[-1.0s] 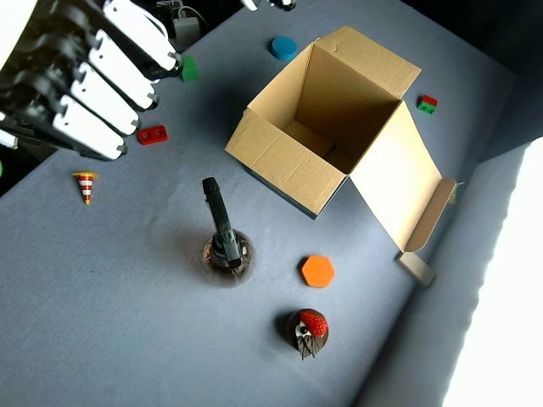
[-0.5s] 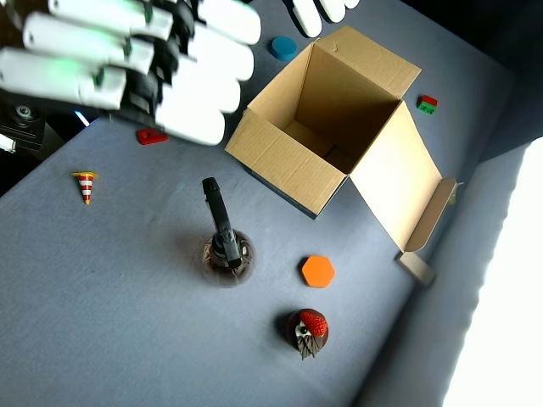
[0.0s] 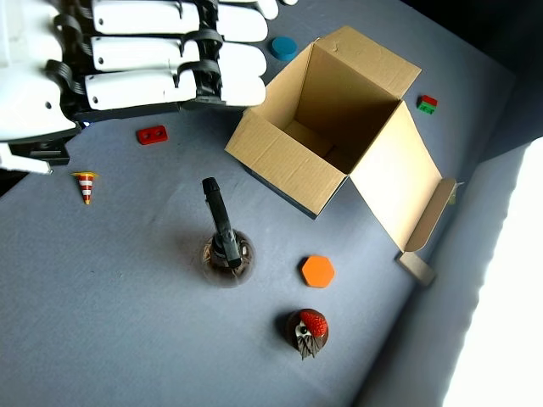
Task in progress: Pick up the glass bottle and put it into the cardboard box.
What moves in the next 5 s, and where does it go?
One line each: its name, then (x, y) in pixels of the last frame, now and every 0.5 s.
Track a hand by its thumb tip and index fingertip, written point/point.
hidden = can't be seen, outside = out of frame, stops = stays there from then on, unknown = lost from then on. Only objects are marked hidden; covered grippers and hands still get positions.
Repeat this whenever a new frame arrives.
glass spray bottle with black nozzle: (225, 241) (225, 241) (225, 241) (225, 241) (225, 241) (225, 241) (225, 241) (225, 240) (225, 237) (220, 228) (216, 198)
left robot hand: (140, 13)/(261, 2) (139, 110)/(268, 112) (137, 208)/(274, 222) (149, 216)/(278, 228) (183, 223)/(302, 239) (199, 230)/(311, 247) (203, 228)/(314, 240) (207, 234)/(295, 245) (211, 239)/(263, 249) (201, 236)/(263, 242) (189, 209)/(268, 206)
right robot hand: (208, 2)/(270, 18) (169, 28)/(236, 50) (130, 55)/(202, 83) (152, 70)/(221, 92) (164, 88)/(234, 108) (167, 97)/(239, 114) (163, 98)/(236, 117) (158, 99)/(230, 120) (153, 102)/(225, 126) (159, 109)/(229, 132) (163, 112)/(233, 135)

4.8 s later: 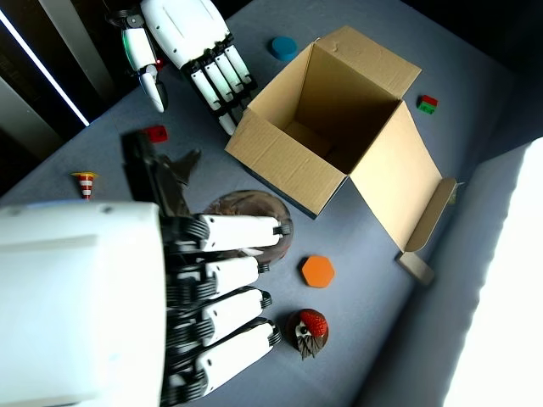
glass spray bottle with black nozzle: (216, 220) (216, 165) (280, 55) (317, 59) (341, 70) (343, 92) (344, 110) (343, 118) (342, 122) stops
left robot hand: (191, 236)/(267, 236) (185, 168)/(270, 161) (250, 36)/(322, 24) (300, 39)/(362, 31) (333, 44)/(387, 41) (336, 60)/(382, 57) (335, 72)/(379, 71) (326, 67)/(377, 67) (312, 54)/(374, 55) (228, 31)/(304, 39) (175, 59)/(227, 122)
right robot hand: (162, 111)/(232, 134) (165, 114)/(235, 136) (165, 114)/(235, 136) (165, 114)/(234, 136) (166, 114)/(235, 135) (166, 113)/(236, 133) (166, 112)/(236, 131) (162, 108)/(232, 129) (156, 104)/(226, 125) (146, 90)/(216, 111) (132, 66)/(204, 89)

